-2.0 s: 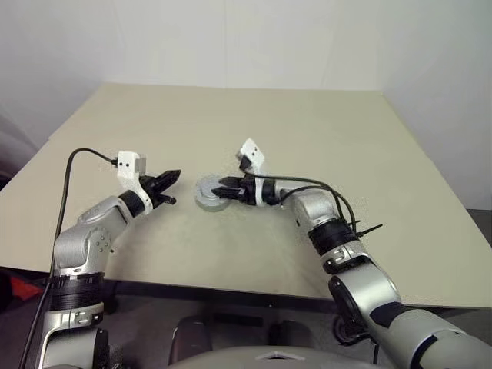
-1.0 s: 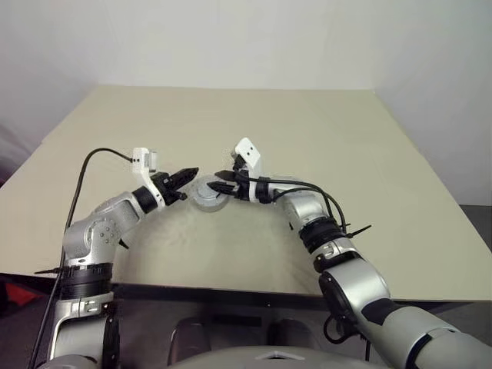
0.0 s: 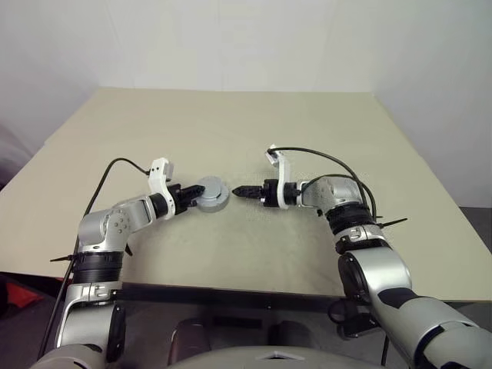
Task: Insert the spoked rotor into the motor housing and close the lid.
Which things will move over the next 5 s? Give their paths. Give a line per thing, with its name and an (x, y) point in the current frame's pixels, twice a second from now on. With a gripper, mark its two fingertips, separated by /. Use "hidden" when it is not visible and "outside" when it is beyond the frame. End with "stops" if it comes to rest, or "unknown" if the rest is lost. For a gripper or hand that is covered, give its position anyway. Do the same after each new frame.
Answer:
gray round motor housing with lid: (211, 194) (208, 194) (205, 194) (204, 192) (202, 188) (201, 181) (204, 163) (201, 152) (197, 148) (192, 145) (191, 145)
left gripper: (204, 188)/(202, 187) (203, 188)/(201, 188) (201, 188)/(198, 187) (197, 186)/(194, 185) (196, 182)/(194, 182) (191, 173)/(189, 174) (161, 161)/(160, 165) (165, 152)/(166, 163) (175, 139)/(180, 160) (186, 126)/(193, 156) (186, 128)/(190, 155)
right gripper: (232, 191)/(236, 192) (218, 190)/(225, 194) (199, 190)/(209, 199) (194, 184)/(206, 198) (198, 184)/(205, 193) (196, 176)/(203, 187) (202, 155)/(205, 170) (200, 144)/(203, 160) (196, 141)/(200, 157) (191, 138)/(196, 154) (191, 138)/(196, 155)

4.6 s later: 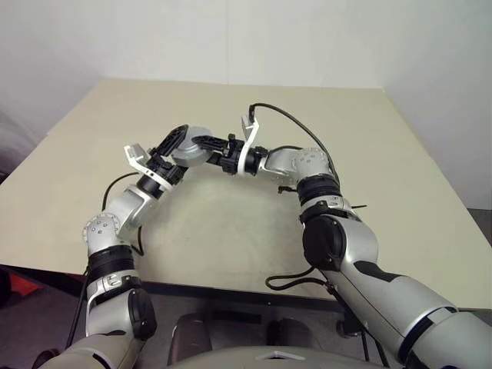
gray round motor housing with lid: (191, 146) (191, 145) (190, 144) (185, 147) (145, 163) (117, 180) (119, 187) (127, 190) (127, 193) stops
left gripper: (188, 125)/(193, 157) (185, 128)/(189, 154) (183, 132)/(186, 151) (177, 137)/(180, 154) (137, 154)/(141, 170) (109, 171)/(114, 186) (120, 183)/(122, 199) (143, 193)/(139, 214) (188, 189)/(173, 201) (204, 183)/(182, 182) (211, 176)/(187, 169)
right gripper: (191, 139)/(196, 155) (191, 138)/(196, 155) (190, 137)/(195, 154) (192, 130)/(201, 151) (201, 129)/(212, 150) (207, 132)/(218, 152) (211, 137)/(219, 153) (216, 146)/(221, 154) (234, 168)/(241, 168) (257, 193)/(265, 177) (264, 197)/(272, 179)

